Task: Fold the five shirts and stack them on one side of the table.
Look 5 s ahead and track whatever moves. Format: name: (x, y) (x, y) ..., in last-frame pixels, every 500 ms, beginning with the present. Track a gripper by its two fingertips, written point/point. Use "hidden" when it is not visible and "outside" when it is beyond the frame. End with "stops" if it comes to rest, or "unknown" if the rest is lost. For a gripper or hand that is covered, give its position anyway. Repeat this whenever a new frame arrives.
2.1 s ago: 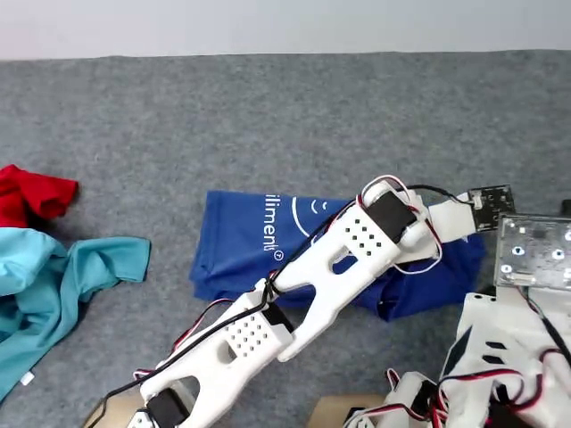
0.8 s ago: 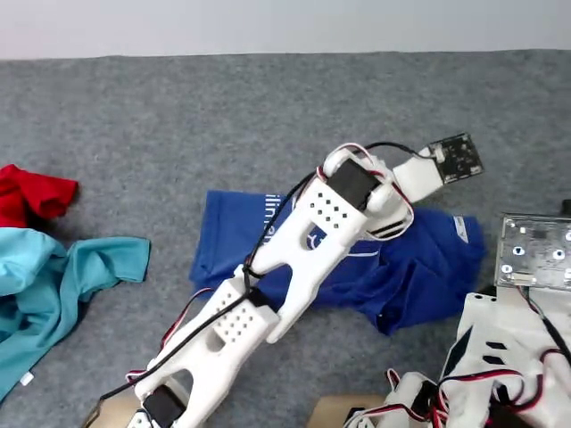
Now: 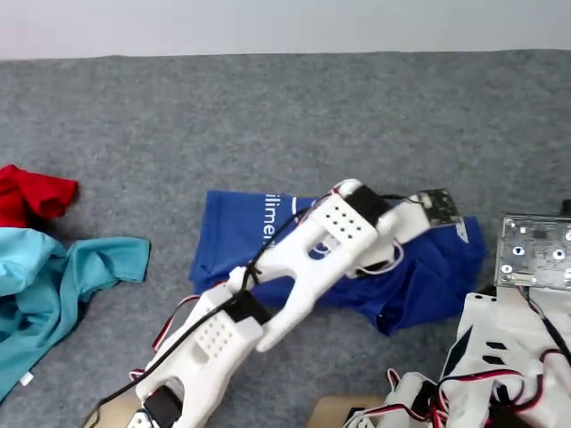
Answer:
left gripper: (357, 256)/(366, 270) (357, 255)/(365, 269) (357, 254)/(365, 267) (355, 250)/(364, 263) (349, 235)/(360, 251) (353, 246)/(364, 261) (377, 298)/(383, 313) (378, 296)/(385, 311) (374, 280)/(381, 295) (371, 281)/(378, 297) (370, 305)/(377, 325)

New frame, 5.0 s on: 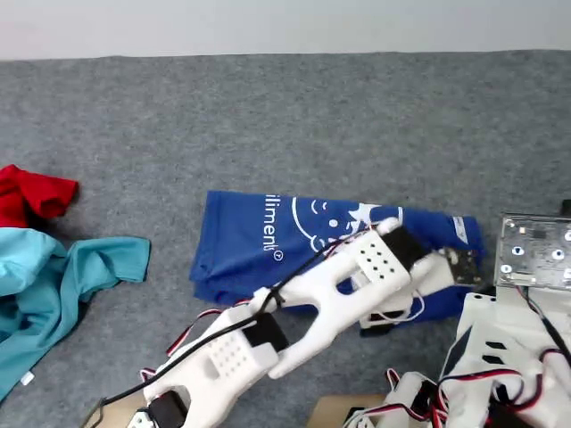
left gripper: (370, 305)/(377, 325) (376, 290)/(380, 298) (366, 278)/(372, 290) (356, 267)/(364, 283) (343, 249)/(354, 265) (281, 211)/(296, 221) (180, 225)/(198, 230) (112, 241)/(132, 240) (103, 246)/(123, 244) stops
right gripper: (496, 300)/(485, 298) (496, 300)/(485, 298) (496, 300)/(485, 298) (496, 300)/(485, 298) (491, 303)/(481, 301) (482, 310)/(472, 309) (478, 287)/(466, 285) (487, 259)/(468, 256) (480, 238)/(461, 233) (475, 225)/(464, 222) (468, 215)/(462, 213)

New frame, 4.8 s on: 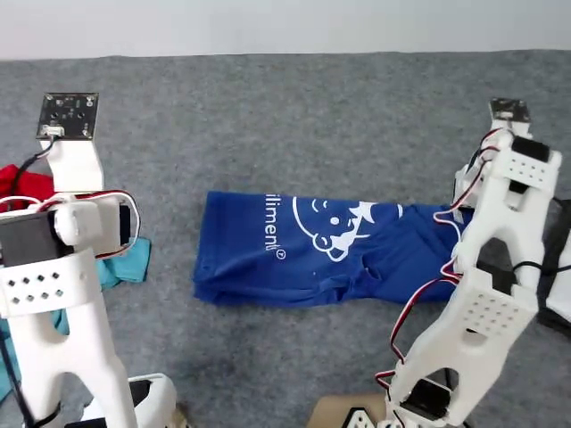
left gripper: (104, 249)/(124, 247) (103, 249)/(123, 247) (103, 249)/(123, 247) (103, 249)/(123, 247) (100, 249)/(120, 248) (96, 251)/(115, 249) (96, 251)/(116, 249) (96, 251)/(116, 249) (86, 258)/(106, 255) (44, 288)/(62, 282) (36, 292)/(54, 285)
right gripper: (474, 219)/(467, 218) (459, 209)/(453, 207) (411, 237)/(405, 237) (400, 252)/(389, 254) (395, 257)/(381, 261) (392, 260)/(375, 265) (376, 272)/(360, 278) (367, 265)/(351, 272) (347, 254)/(328, 262) (294, 242)/(269, 248) (242, 238)/(211, 240)

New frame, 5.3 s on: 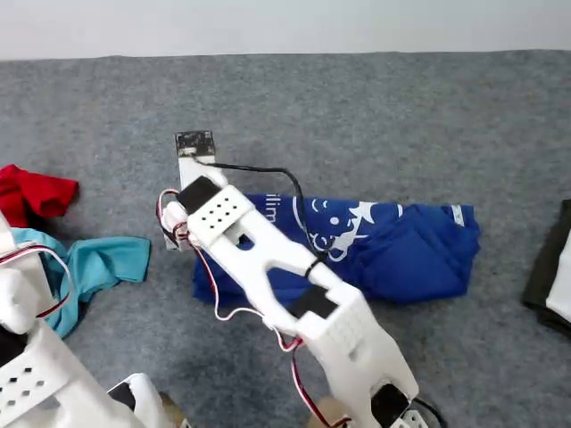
blue printed shirt: (335, 251) (335, 251) (333, 249) (332, 247) (339, 248) (371, 245) (390, 246) (400, 247) (405, 248) (406, 251) (407, 252)
left gripper: (36, 292)/(54, 285) (41, 294)/(59, 287) (48, 300)/(65, 294) (51, 303)/(69, 298) stops
right gripper: (212, 246)/(180, 249) (209, 248)/(188, 251) (218, 238)/(207, 240) (225, 227)/(218, 228) (242, 230)/(235, 232) (334, 226)/(327, 227) (400, 231)/(393, 230) (432, 236)/(425, 235) (445, 239)/(437, 237) (458, 235)/(447, 232) (466, 228)/(452, 225)

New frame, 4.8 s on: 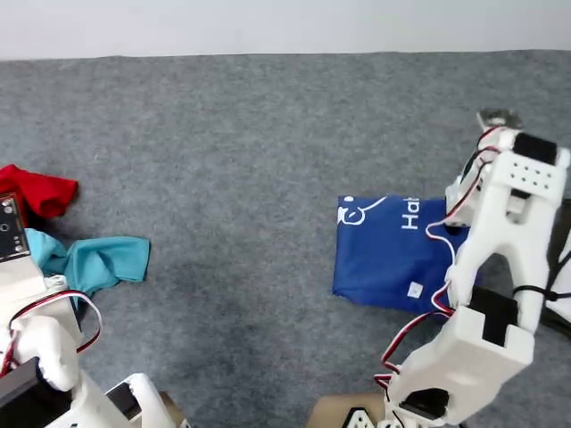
blue printed shirt: (407, 252) (407, 252) (407, 252) (405, 245) (405, 245) (405, 245) (405, 245) (401, 245) (396, 244) stops
left gripper: (51, 303)/(69, 298) (51, 303)/(69, 298) (51, 303)/(69, 298) (62, 299)/(80, 296) stops
right gripper: (466, 231)/(451, 227) (467, 225)/(452, 221) (455, 223)/(443, 220) (442, 206)/(430, 205) (451, 200)/(438, 198) (447, 201)/(434, 200) (426, 193)/(413, 194) (371, 202)/(360, 205) (360, 202)/(349, 205) (385, 210)/(373, 213) (384, 259)/(373, 263)

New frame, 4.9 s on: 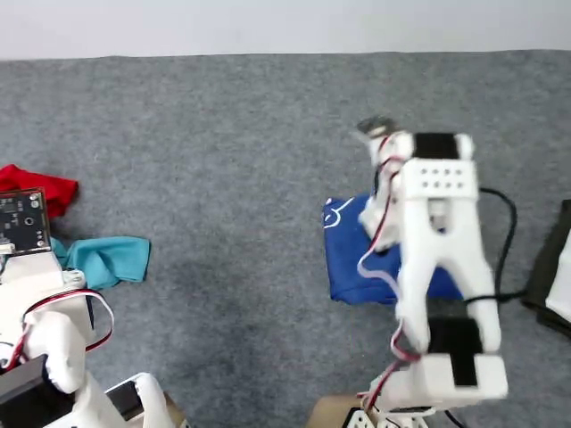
blue printed shirt: (396, 244) (396, 246) (396, 248) (396, 249) (396, 249) (396, 249) (397, 249) (398, 250) (406, 239) (411, 213) (413, 200)
right gripper: (393, 250)/(381, 253) (364, 280)/(353, 286) (355, 280)/(344, 288) (353, 290)/(342, 297) (401, 254)/(384, 259) (426, 249)/(403, 249) (426, 245)/(409, 247) (425, 242)/(415, 244) (434, 224)/(426, 228) (437, 193)/(431, 200) (445, 181)/(434, 192)

